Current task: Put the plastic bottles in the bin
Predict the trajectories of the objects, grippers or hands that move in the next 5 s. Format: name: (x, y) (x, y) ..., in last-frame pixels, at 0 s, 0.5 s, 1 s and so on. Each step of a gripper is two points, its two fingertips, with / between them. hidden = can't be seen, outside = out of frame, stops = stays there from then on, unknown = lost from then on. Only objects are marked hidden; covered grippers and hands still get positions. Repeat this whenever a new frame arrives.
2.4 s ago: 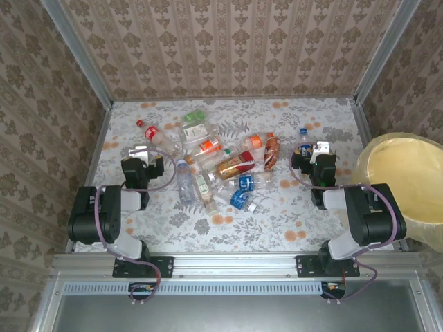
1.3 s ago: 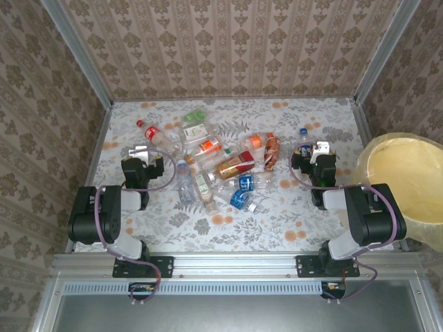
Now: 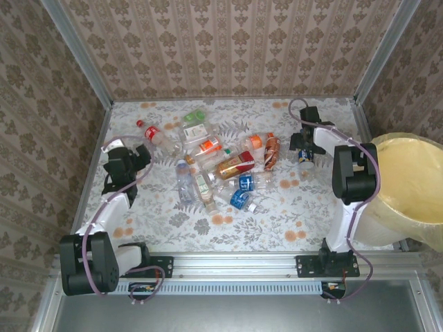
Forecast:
blue-capped Pepsi bottle: (305, 156) (307, 144) (309, 132) (343, 107) (387, 125) (393, 141) (374, 138) (370, 147) (370, 154) hidden hidden
bin with yellow liner: (397, 188) (397, 188) (397, 188) (397, 188) (397, 188) (395, 184) (390, 178) (389, 174) stops
robot's left gripper: (116, 160)/(139, 148) (118, 160)/(140, 147) (124, 161)/(144, 148) (127, 161)/(146, 148) (129, 157)/(149, 145) (135, 151)/(155, 140) (138, 153)/(158, 142) (135, 150)/(155, 139) (133, 150)/(154, 139) (132, 152)/(153, 140) (130, 154)/(150, 141)
robot's right gripper: (297, 146)/(317, 149) (298, 149)/(311, 150) (297, 128)/(310, 129) (326, 86)/(343, 86) (398, 101)/(418, 108) (383, 133)/(399, 139) (367, 122)/(383, 126) (356, 124)/(378, 130) (353, 122)/(377, 131) (359, 125)/(382, 139) (318, 109)/(347, 111)

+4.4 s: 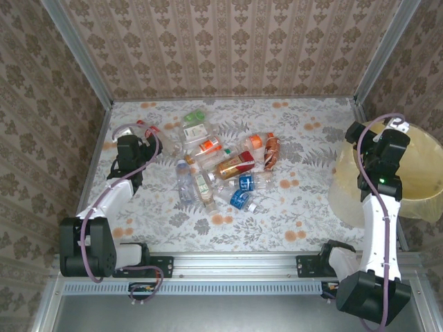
blue-label water bottle: (251, 182) (251, 182) (251, 182) (251, 182) (251, 182) (251, 181) (252, 178) (259, 158) (273, 123) (331, 93) hidden
robot's left gripper: (132, 152)/(153, 140) (130, 155)/(151, 142) (127, 160)/(147, 144) (122, 164)/(141, 147) (126, 166)/(144, 148) (142, 168)/(158, 152) (142, 165)/(160, 149) (144, 154)/(162, 140) (144, 150)/(163, 137) (154, 148)/(172, 135) (160, 138)/(178, 125)
robot's right gripper: (358, 125)/(382, 138) (343, 109)/(371, 119) (262, 150)/(283, 131) (255, 178)/(265, 156) (258, 190)/(261, 168) (257, 191)/(260, 171) (258, 186)/(261, 172) (259, 168)/(267, 156) (266, 134)/(279, 128) (314, 103)/(328, 104) (371, 131)/(388, 140)

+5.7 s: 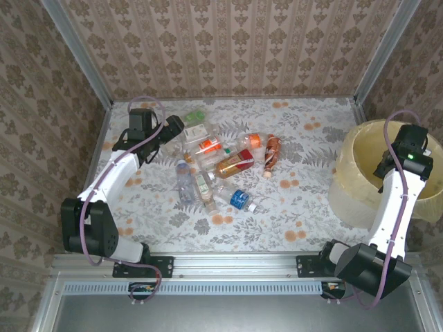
blue-label water bottle: (235, 198) (235, 198) (235, 198) (235, 198) (235, 198) (235, 198) (235, 198) (235, 198) (235, 196) (239, 192) (243, 180)
robot's left gripper: (161, 137)/(179, 124) (158, 140)/(177, 126) (156, 139)/(175, 125) (152, 141)/(171, 128) (144, 146)/(162, 131) (138, 152)/(156, 136) (138, 156)/(156, 140) (138, 159)/(155, 142) stops
robot's right gripper: (389, 175)/(407, 186) (389, 179)/(410, 191) (388, 176)/(416, 192) (379, 161)/(410, 178) (334, 129)/(366, 139) (265, 130)/(293, 127) (232, 176)/(256, 170) (225, 203)/(242, 192) (228, 202)/(240, 193) (231, 196)/(243, 187) (232, 181)/(245, 173)

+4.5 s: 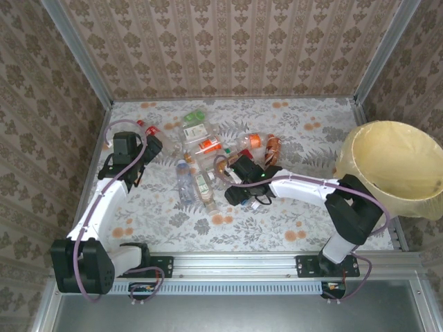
blue-label water bottle: (239, 192) (243, 180) (268, 149) (312, 128) (364, 124) hidden hidden hidden hidden hidden hidden
robot's left gripper: (137, 160)/(154, 143) (138, 161)/(154, 143) (138, 161)/(155, 143) (139, 160)/(155, 143) (143, 162)/(159, 144) (155, 154)/(175, 142) (169, 166)/(191, 159) (166, 170)/(189, 163) (166, 172)/(189, 164) (165, 178)/(188, 169) (168, 181)/(191, 173)
robot's right gripper: (231, 196)/(243, 187) (232, 181)/(245, 173) (257, 147)/(273, 143) (301, 122)/(320, 122) (355, 115)/(374, 123) (378, 137)/(397, 148) (372, 145)/(392, 158) (369, 145)/(394, 160) (360, 132)/(389, 148) (287, 128)/(315, 127) (253, 145)/(279, 142)

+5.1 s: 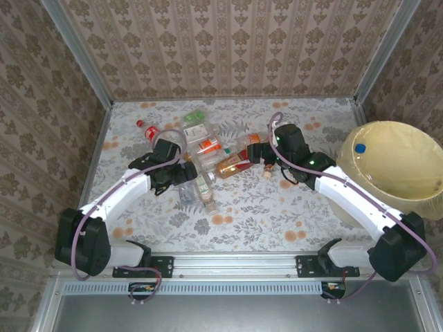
clear unlabelled bottle: (185, 183) (185, 183) (184, 182) (183, 181) (184, 182) (184, 167) (211, 143) (243, 133) (253, 132) (260, 133) (291, 119)
robot's left gripper: (168, 182)/(191, 174) (179, 190)/(201, 186) (173, 195)/(192, 189) (173, 192)/(191, 186) (175, 200)/(191, 198) (178, 187)/(189, 186) (213, 155)/(221, 156) (243, 152)/(248, 156) (248, 155)/(253, 159) (247, 152)/(255, 161) (232, 143)/(248, 153)
robot's right gripper: (252, 148)/(277, 145) (249, 148)/(273, 146) (249, 150)/(274, 148) (249, 152)/(273, 150) (247, 153)/(271, 151) (244, 148)/(268, 146) (239, 138)/(260, 137) (249, 121)/(264, 127) (251, 121)/(260, 124) (256, 123)/(263, 125) (290, 106)/(299, 108)

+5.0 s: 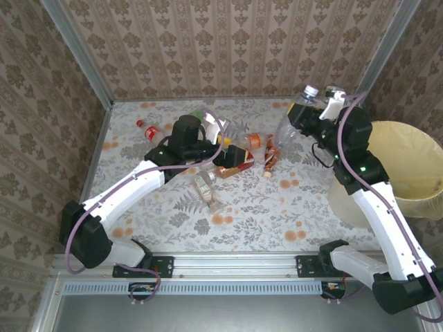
clear unlabelled bottle: (293, 118) (320, 114) hidden hidden hidden hidden hidden hidden hidden hidden hidden
robot's left gripper: (231, 143)/(247, 153) (215, 141)/(235, 149) (213, 144)/(235, 150) (210, 146)/(232, 149) (209, 145)/(231, 147) (197, 151)/(220, 149) (181, 162)/(205, 154) (177, 176)/(199, 164) (182, 184)/(202, 172) (189, 186)/(207, 176) (189, 189)/(203, 180)
robot's right gripper: (292, 105)/(301, 107) (340, 101)/(354, 103) (396, 111)/(413, 114) (408, 152)/(425, 157) (392, 161)/(421, 170) (385, 156)/(419, 167) (356, 128)/(392, 134) (261, 122)/(292, 111) (230, 143)/(256, 133) (229, 145)/(255, 135) (229, 147)/(254, 137)

